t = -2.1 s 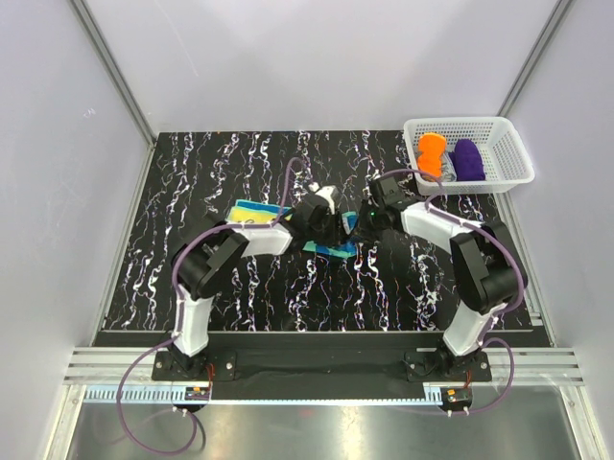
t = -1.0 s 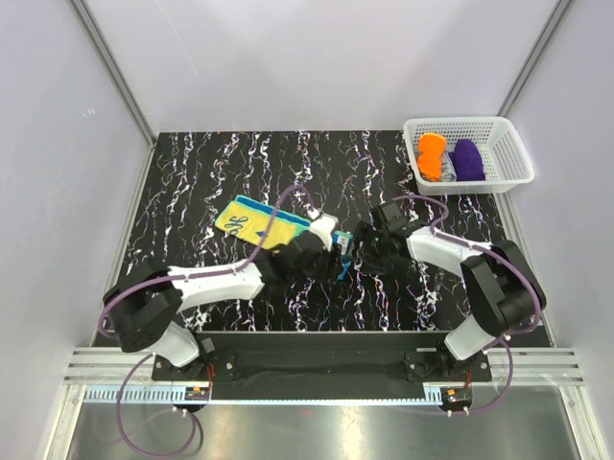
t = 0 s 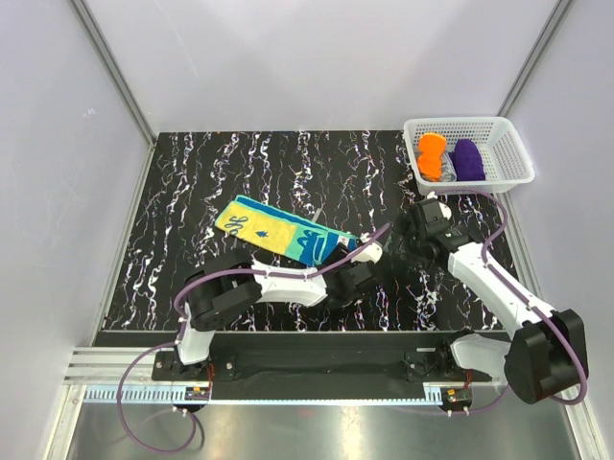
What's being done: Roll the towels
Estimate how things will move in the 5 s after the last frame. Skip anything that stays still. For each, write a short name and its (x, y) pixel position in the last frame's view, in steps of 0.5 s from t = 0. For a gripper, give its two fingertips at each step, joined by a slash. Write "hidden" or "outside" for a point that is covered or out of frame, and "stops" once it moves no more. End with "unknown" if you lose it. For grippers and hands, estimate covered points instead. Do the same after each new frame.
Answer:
yellow and blue towel: (286, 235) (286, 235) (290, 237) (297, 241) (294, 240) (290, 239) (286, 237) (285, 237) (293, 239) (305, 243) (307, 246)
robot's left gripper: (330, 263)/(347, 275) (333, 265)/(346, 274) (339, 268)/(339, 268) (346, 280)/(346, 280) (340, 268)/(340, 268) (334, 267)/(334, 267) (328, 267)/(328, 266) (328, 264)/(328, 263) (322, 272)/(327, 262) (329, 264)/(345, 267) (333, 281)/(350, 289)
robot's right gripper: (385, 250)/(412, 263) (386, 249)/(413, 262) (388, 248)/(413, 261) (387, 242)/(411, 256) (369, 246)/(387, 259) (352, 254)/(366, 266) (337, 257)/(348, 266) (331, 252)/(337, 257) (341, 259)/(343, 260) (355, 265)/(357, 266) (359, 272)/(361, 273)

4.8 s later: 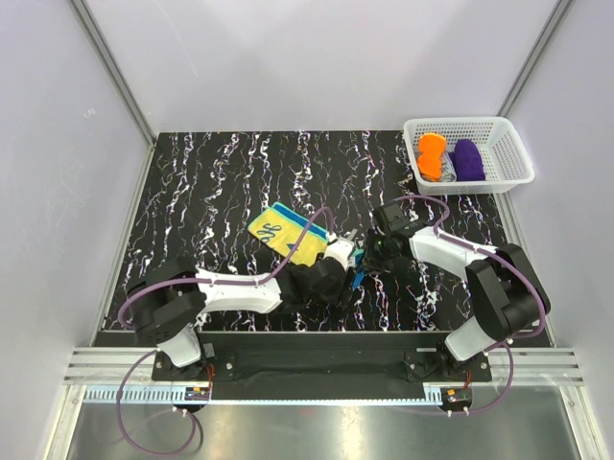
yellow and blue towel: (307, 245) (308, 246) (308, 247) (303, 243) (300, 241) (301, 241) (304, 243) (313, 243) (317, 245) stops
robot's left gripper: (334, 282)/(351, 290) (339, 279)/(355, 287) (350, 283)/(357, 286) (344, 277)/(344, 277) (336, 273)/(336, 273) (334, 268)/(334, 268) (332, 272)/(336, 269) (345, 271)/(361, 280) (345, 281)/(360, 293) (353, 283)/(353, 283) (355, 285)/(355, 285)
robot's right gripper: (358, 271)/(360, 272) (359, 272)/(361, 273) (360, 273)/(361, 273) (354, 269)/(370, 275) (351, 266)/(369, 272) (339, 263)/(349, 268) (346, 266)/(348, 267) (360, 270)/(362, 271) (361, 274)/(363, 275) (362, 274)/(364, 275) (367, 261)/(385, 268)

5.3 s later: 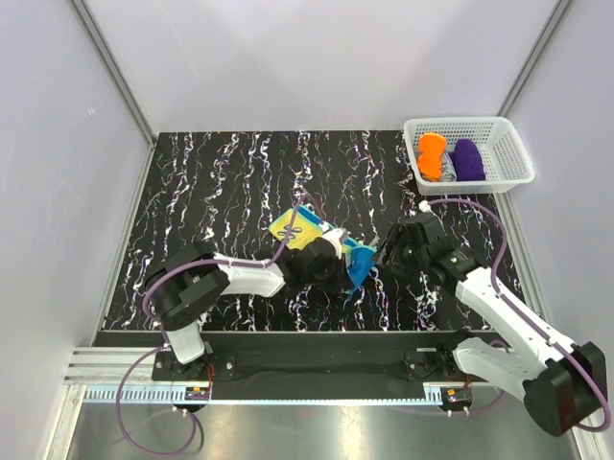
yellow and blue towel: (323, 247) (325, 248) (325, 249) (327, 248) (332, 251) (335, 252) (336, 252) (336, 252) (339, 252) (344, 254) (347, 255)
robot's left gripper: (352, 286)/(352, 286) (358, 278)/(359, 278) (353, 278)/(353, 278) (356, 279)/(356, 279) (348, 279)/(355, 274) (351, 284)/(365, 292) (352, 283)/(372, 297) (358, 284)/(366, 290) (363, 287)/(364, 288) (363, 292)/(364, 292) (357, 292)/(358, 292)
robot's right gripper: (372, 259)/(390, 267) (357, 271)/(371, 278) (352, 270)/(367, 278) (353, 268)/(364, 275) (364, 272)/(368, 274) (365, 277)/(369, 280) (365, 278)/(369, 280) (365, 278)/(369, 280) (360, 277)/(376, 286) (372, 253)/(401, 267) (384, 253)/(406, 267)

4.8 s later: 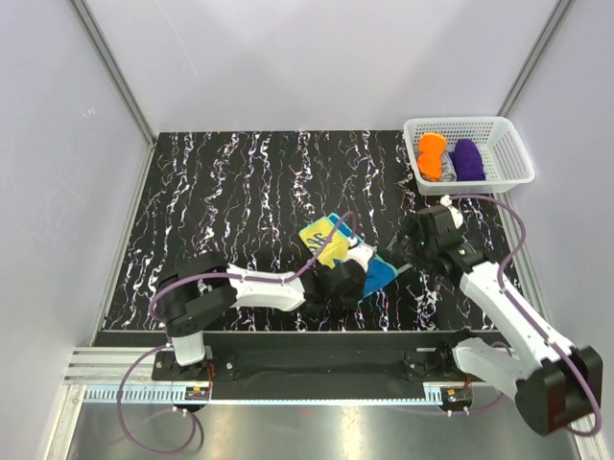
yellow and blue towel: (348, 257) (344, 251) (344, 252) (343, 252) (342, 252) (344, 253) (345, 254) (346, 255) (346, 256) (353, 261) (359, 264)
robot's left gripper: (359, 294)/(360, 294) (355, 282)/(356, 282) (355, 283)/(356, 283) (356, 283)/(357, 283) (354, 284)/(354, 284) (339, 282)/(350, 279) (347, 282)/(364, 294) (353, 279)/(374, 298) (359, 286)/(362, 289) (362, 290)/(363, 292) (360, 296)/(361, 297)
robot's right gripper: (388, 246)/(414, 262) (372, 269)/(389, 280) (365, 268)/(381, 279) (360, 265)/(375, 274) (360, 266)/(366, 270) (365, 264)/(370, 267) (367, 272)/(372, 274) (367, 272)/(373, 275) (367, 274)/(373, 276) (368, 262)/(396, 273) (401, 237)/(428, 255)

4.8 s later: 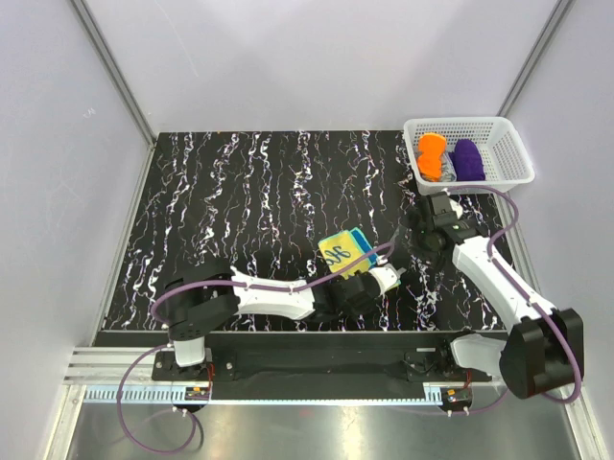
yellow and blue towel: (359, 265) (360, 263) (362, 262) (364, 263) (358, 266) (357, 266) (357, 267) (364, 270) (371, 272) (373, 272) (369, 264)
robot's left gripper: (361, 297)/(362, 299) (358, 285)/(359, 286) (364, 287)/(365, 287) (365, 287)/(365, 287) (359, 288)/(365, 287) (340, 270)/(356, 278) (347, 293)/(362, 311) (363, 295)/(377, 315) (368, 296)/(368, 296) (362, 296)/(362, 296) (358, 281)/(359, 281)
robot's right gripper: (393, 245)/(421, 261) (383, 254)/(403, 270) (370, 266)/(387, 282) (372, 271)/(387, 285) (370, 272)/(376, 277) (371, 276)/(376, 280) (373, 279)/(379, 283) (373, 280)/(379, 284) (370, 279)/(391, 292) (396, 240)/(423, 259) (382, 276)/(403, 294)

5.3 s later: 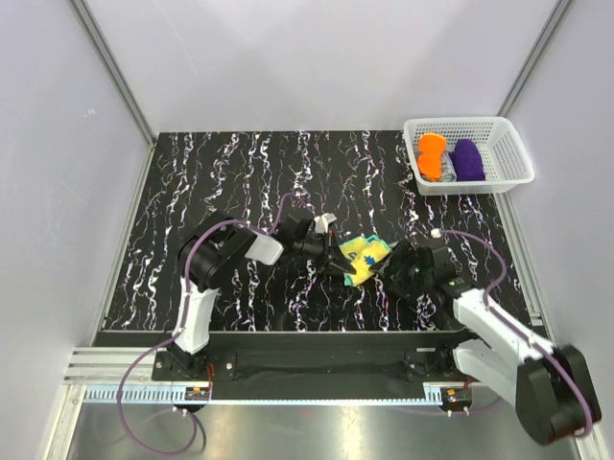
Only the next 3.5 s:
yellow and blue towel: (366, 260) (362, 260) (361, 248) (372, 206) (421, 149) (456, 160) (460, 161) (463, 162)
robot's left gripper: (355, 273)/(355, 273) (355, 271)/(355, 271) (336, 272)/(354, 273) (300, 280)/(320, 286) (305, 286)/(323, 292) (317, 291)/(332, 296) (318, 292)/(333, 297) (310, 276)/(328, 282)
robot's right gripper: (371, 268)/(390, 286) (361, 257)/(373, 267) (362, 259)/(368, 263) (367, 201)/(374, 203) (430, 130)/(437, 132) (459, 169)/(464, 172) (453, 164)/(473, 177) (456, 143)/(481, 158)

